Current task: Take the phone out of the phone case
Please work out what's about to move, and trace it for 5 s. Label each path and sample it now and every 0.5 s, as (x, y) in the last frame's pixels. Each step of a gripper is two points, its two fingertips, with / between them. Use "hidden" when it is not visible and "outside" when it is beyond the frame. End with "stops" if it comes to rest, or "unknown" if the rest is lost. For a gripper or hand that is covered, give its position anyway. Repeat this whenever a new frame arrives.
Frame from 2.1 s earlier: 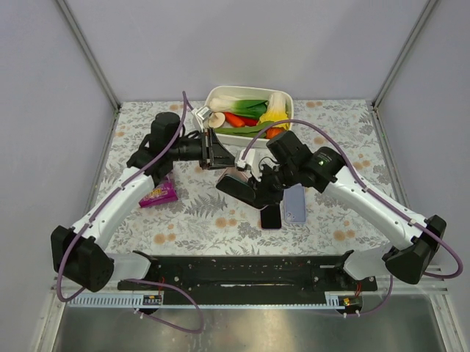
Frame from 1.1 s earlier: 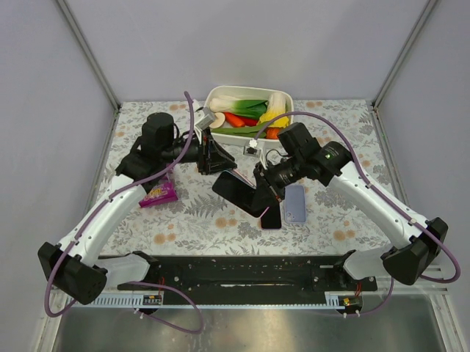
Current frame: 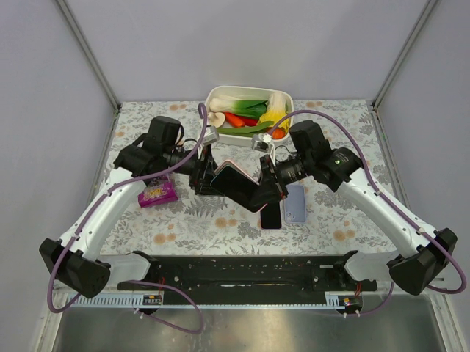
black phone: (239, 188) (239, 183) (237, 176) (235, 172) (236, 173) (237, 173) (237, 174) (238, 177) (238, 180) (234, 184) (231, 191)
pink phone case: (241, 186) (241, 180) (239, 173) (236, 169) (238, 170) (238, 171) (239, 172) (239, 175) (240, 177) (237, 182) (233, 188)
left gripper: (226, 194)/(222, 174) (228, 188)/(223, 167) (226, 180)/(224, 156) (220, 157)/(222, 148) (221, 160)/(218, 144) (225, 169)/(222, 149) (229, 175)/(227, 155) (236, 173)/(232, 161) (239, 177)/(235, 167) (235, 183)/(234, 175) (231, 192)/(233, 184)
right gripper: (250, 204)/(254, 197) (251, 198)/(254, 191) (248, 192)/(250, 186) (245, 188)/(248, 181) (245, 189)/(248, 182) (245, 190)/(248, 183) (245, 191)/(248, 185) (246, 194)/(249, 187) (247, 196)/(250, 189) (246, 194)/(248, 185) (244, 191)/(246, 179)

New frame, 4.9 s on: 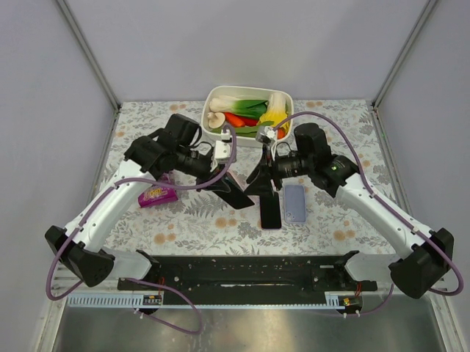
black phone: (230, 191) (234, 194) (236, 196) (237, 196) (238, 197) (239, 197) (236, 201) (229, 211) stops
pink phone case: (232, 188) (236, 191) (239, 193) (239, 194) (240, 194) (242, 194) (247, 191) (264, 189) (290, 193) (315, 200) (321, 210)
left gripper: (231, 191)/(232, 183) (234, 196)/(236, 188) (238, 197)/(239, 189) (239, 197)/(240, 190) (240, 198)/(241, 190) (240, 198)/(242, 191) (236, 202)/(238, 195) (229, 211)/(231, 204) stops
right gripper: (245, 193)/(247, 180) (240, 184)/(243, 175) (239, 183)/(242, 175) (238, 183)/(241, 176) (238, 183)/(240, 177) (238, 184)/(240, 179) (241, 180)/(243, 176) (256, 177)/(258, 173) (285, 180)/(287, 176) (311, 187)/(313, 183) (318, 198)/(319, 193)

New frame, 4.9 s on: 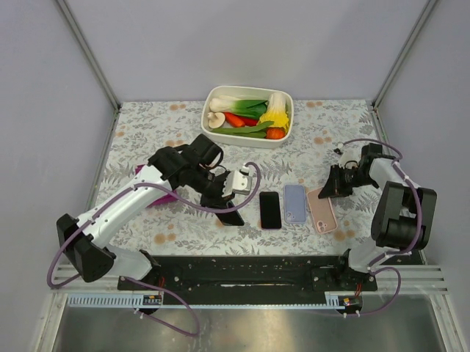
black phone: (228, 212) (228, 211) (228, 211) (228, 212) (230, 215) (240, 217) (245, 217) (246, 218) (247, 218) (248, 216) (249, 214)
left gripper: (227, 210)/(231, 205) (228, 211)/(232, 206) (229, 211)/(232, 206) (230, 212)/(234, 207) (232, 215)/(235, 210) (242, 215)/(245, 210) (247, 213)/(249, 208) (248, 213)/(250, 208) (249, 212)/(252, 208) (251, 212)/(255, 207) (253, 211)/(259, 203)
right gripper: (318, 198)/(319, 194) (318, 194)/(319, 190) (316, 193)/(319, 189) (317, 191)/(323, 183) (324, 184)/(333, 172) (326, 180)/(336, 168) (324, 181)/(334, 168) (322, 182)/(332, 169) (319, 183)/(330, 170) stops

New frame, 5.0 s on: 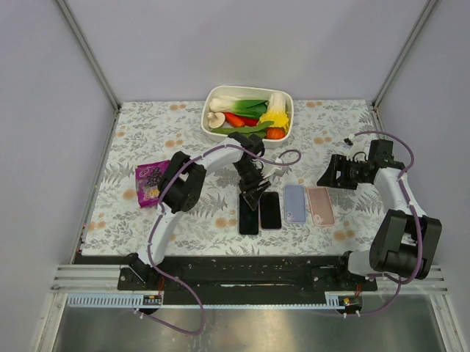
left gripper: (253, 210)/(259, 202) (253, 209)/(261, 200) (249, 205)/(261, 194) (245, 193)/(261, 179) (227, 195)/(247, 178) (213, 187)/(230, 167) (190, 179)/(200, 155) (179, 177)/(181, 150) (171, 175)/(169, 147) (167, 175)/(161, 147) (164, 176)/(156, 147)
right gripper: (316, 185)/(328, 171) (316, 185)/(328, 171) (318, 186)/(330, 173) (325, 186)/(336, 187) (329, 186)/(338, 194) (324, 179)/(331, 196) (316, 168)/(325, 193) (314, 163)/(323, 191) (319, 159)/(325, 187) (321, 157)/(325, 185) (321, 155)/(323, 184)

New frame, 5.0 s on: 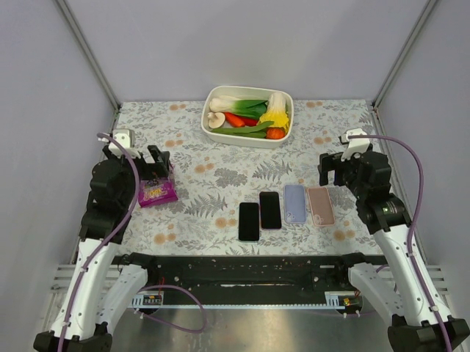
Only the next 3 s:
left gripper: (164, 176)/(156, 147) (166, 175)/(158, 147) (169, 175)/(161, 147) (171, 175)/(163, 149) stops

